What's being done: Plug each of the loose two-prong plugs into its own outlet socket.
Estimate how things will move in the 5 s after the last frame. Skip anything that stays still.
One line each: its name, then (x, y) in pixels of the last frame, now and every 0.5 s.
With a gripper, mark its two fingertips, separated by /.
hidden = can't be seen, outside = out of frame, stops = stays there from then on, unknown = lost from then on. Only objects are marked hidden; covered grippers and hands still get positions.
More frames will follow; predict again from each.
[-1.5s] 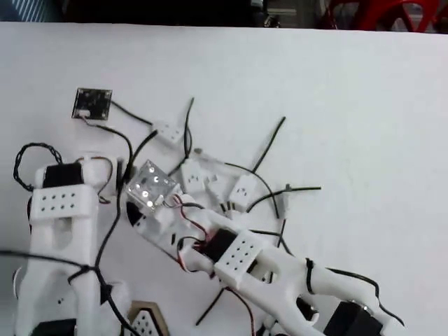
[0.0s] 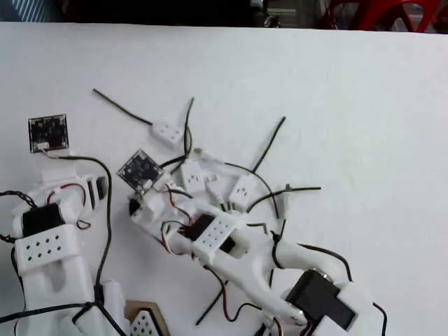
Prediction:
white outlet socket with curved lead: (143, 197) (144, 200) (145, 203) (148, 205) (151, 207) (167, 188) (192, 124) (235, 98) (245, 106) (247, 121) (247, 122)
white plug with straight black lead: hidden hidden (149, 196) (148, 196) (147, 196) (161, 178) (204, 119) (239, 93) (242, 106) (239, 127) (240, 131)
white two-prong plug with curved lead: (209, 158) (209, 158) (209, 158) (209, 158) (209, 158) (209, 158) hidden (218, 151) stops
right gripper: (132, 202)/(146, 191) (134, 205)/(148, 194) (137, 209)/(151, 197) (141, 210)/(155, 198) (145, 211)/(159, 200) (160, 196)/(175, 185) (189, 134)/(208, 127) (229, 101)/(246, 98) (243, 109)/(261, 107) (248, 139)/(269, 136) (235, 187)/(256, 180)

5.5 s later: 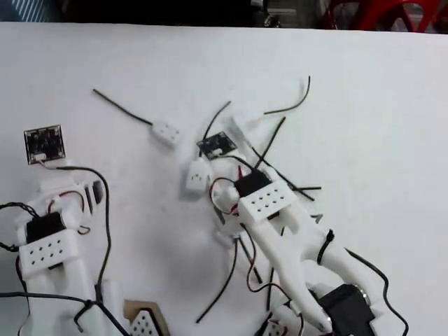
white outlet socket with curved lead: (247, 122) (247, 122) (247, 122) (247, 122) (247, 122) (247, 122) (247, 120) (246, 117) (246, 113) stops
white two-prong plug with long black lead: (233, 222) (243, 217) (281, 190) (298, 186) (296, 175) (288, 176) (285, 174) (289, 168) (292, 162) stops
white two-prong plug with thick lead: (287, 202) (287, 202) (289, 202) (294, 204) (296, 205) stops
right gripper: (224, 225)/(244, 216) (236, 222)/(247, 216) (277, 198)/(282, 187) (291, 193)/(297, 182) (290, 181)/(300, 176) (284, 178)/(293, 178) (281, 174)/(290, 175) (284, 169)/(293, 167) (287, 164)/(296, 159) (288, 161)/(296, 154) (285, 161)/(294, 155)

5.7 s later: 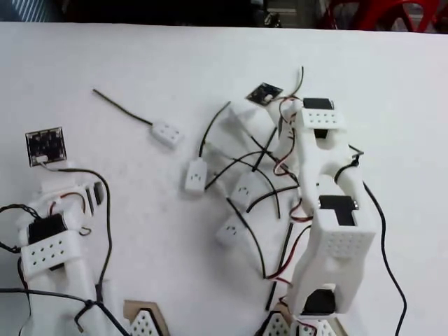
white two-prong plug with long black lead: (287, 160) (284, 160) (288, 152) (279, 146) (225, 172) (186, 188) (182, 196) (192, 197) (227, 162) (236, 155) (236, 155)
left gripper: (105, 197)/(102, 186) (105, 197)/(102, 186) (105, 197)/(102, 186) (105, 197)/(102, 186) (105, 197)/(102, 186) (123, 188)/(122, 177) (155, 191)/(155, 179) (188, 204)/(190, 192) (151, 175)/(155, 164) (147, 150)/(138, 126) (158, 144)/(153, 126)
right gripper: (281, 162)/(290, 156) (279, 162)/(287, 156) (283, 155)/(292, 148) (273, 151)/(283, 143) (216, 181)/(229, 175) (177, 195)/(192, 188) (174, 199)/(188, 192) (183, 200)/(196, 193) (218, 162)/(235, 161) (229, 150)/(245, 152) (229, 150)/(245, 152)

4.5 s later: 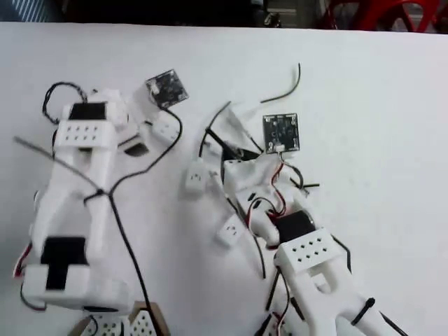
white outlet socket with black lead: (167, 134) (170, 132) (174, 131) (169, 137) (162, 146) (157, 171) (157, 181) (156, 186) stops
white two-prong plug with long black lead: (236, 155) (236, 155) (236, 155) (236, 156) (236, 156) (236, 157) (230, 162) (206, 170) (183, 172) (173, 168) (173, 164)
left gripper: (147, 150)/(138, 126) (158, 144)/(153, 126) (169, 137)/(168, 127) (165, 149)/(164, 138) (158, 165)/(157, 152) (152, 185)/(150, 173) (137, 194)/(137, 185) (134, 204)/(134, 196) (125, 207)/(123, 197) (118, 206)/(115, 196) (118, 206)/(115, 196)
right gripper: (229, 150)/(245, 152) (229, 150)/(245, 152) (229, 150)/(245, 152) (229, 151)/(245, 152) (229, 151)/(246, 152) (229, 152)/(245, 154) (223, 160)/(239, 160) (196, 169)/(210, 166) (174, 176)/(186, 170) (169, 176)/(180, 169) (169, 174)/(180, 166)

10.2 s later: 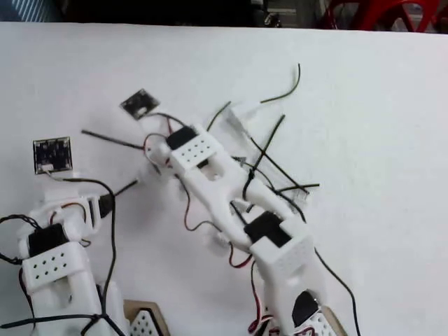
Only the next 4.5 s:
white outlet socket with black lead: (150, 172) (169, 155) (184, 141) stops
white two-prong plug with long black lead: (160, 157) (177, 141) (192, 128) stops
white two-prong plug with curved lead: (218, 151) (218, 151) (218, 151) (218, 151) (218, 151) (218, 151) (225, 147) (237, 140) stops
right gripper: (155, 167)/(167, 157) (179, 155)/(193, 144) (206, 145)/(222, 134) (239, 150)/(259, 142) (243, 170)/(263, 166) (229, 179)/(249, 175) (226, 167)/(241, 162) (238, 147)/(246, 139) (238, 144)/(245, 137) (237, 142)/(244, 134)

